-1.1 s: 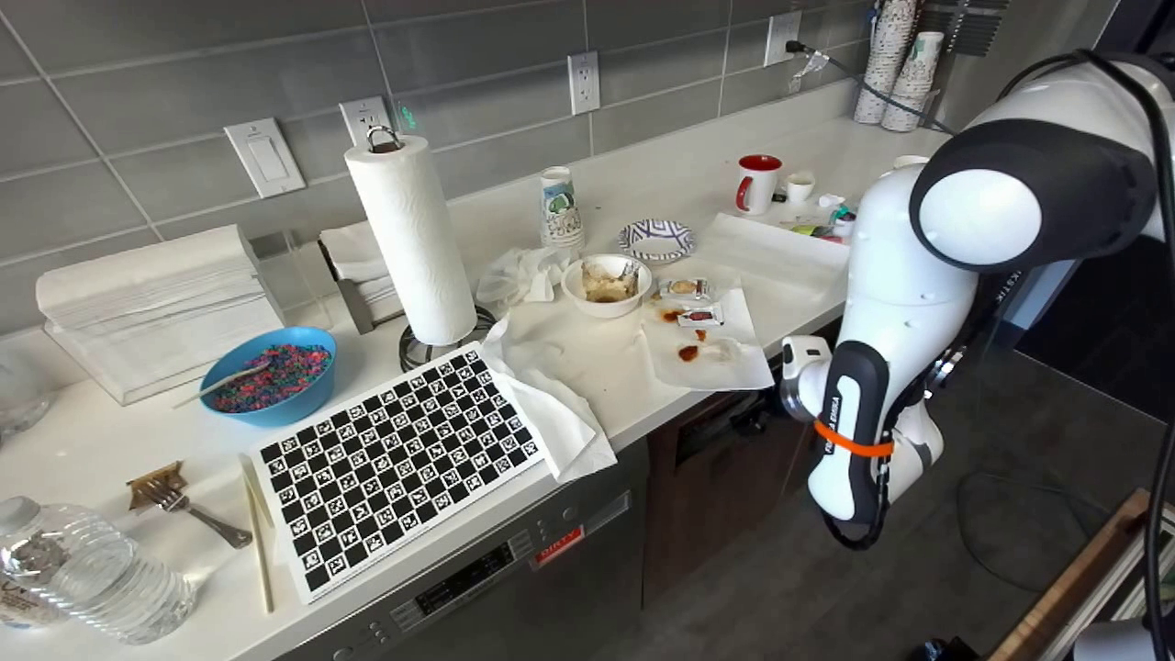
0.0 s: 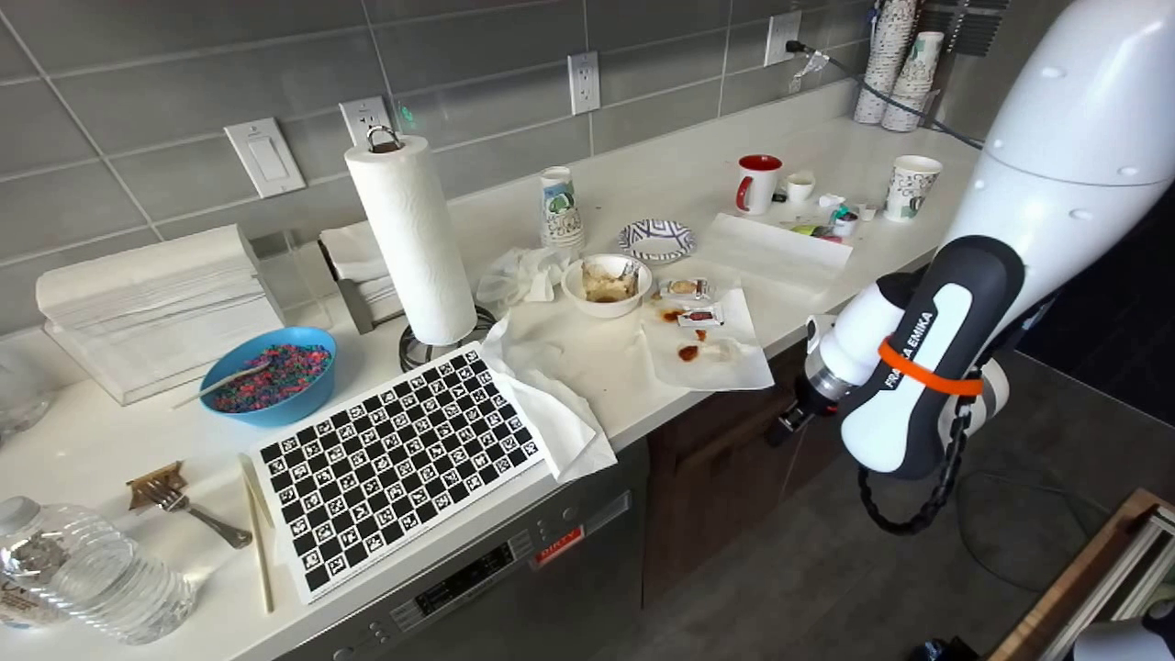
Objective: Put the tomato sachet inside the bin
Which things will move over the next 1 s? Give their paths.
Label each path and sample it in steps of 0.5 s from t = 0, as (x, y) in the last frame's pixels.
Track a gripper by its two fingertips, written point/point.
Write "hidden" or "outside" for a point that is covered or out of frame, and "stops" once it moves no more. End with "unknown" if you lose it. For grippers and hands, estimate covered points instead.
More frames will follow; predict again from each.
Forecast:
gripper: (801, 411)/(770, 441) (806, 410)/(771, 438) (819, 368)/(778, 397)

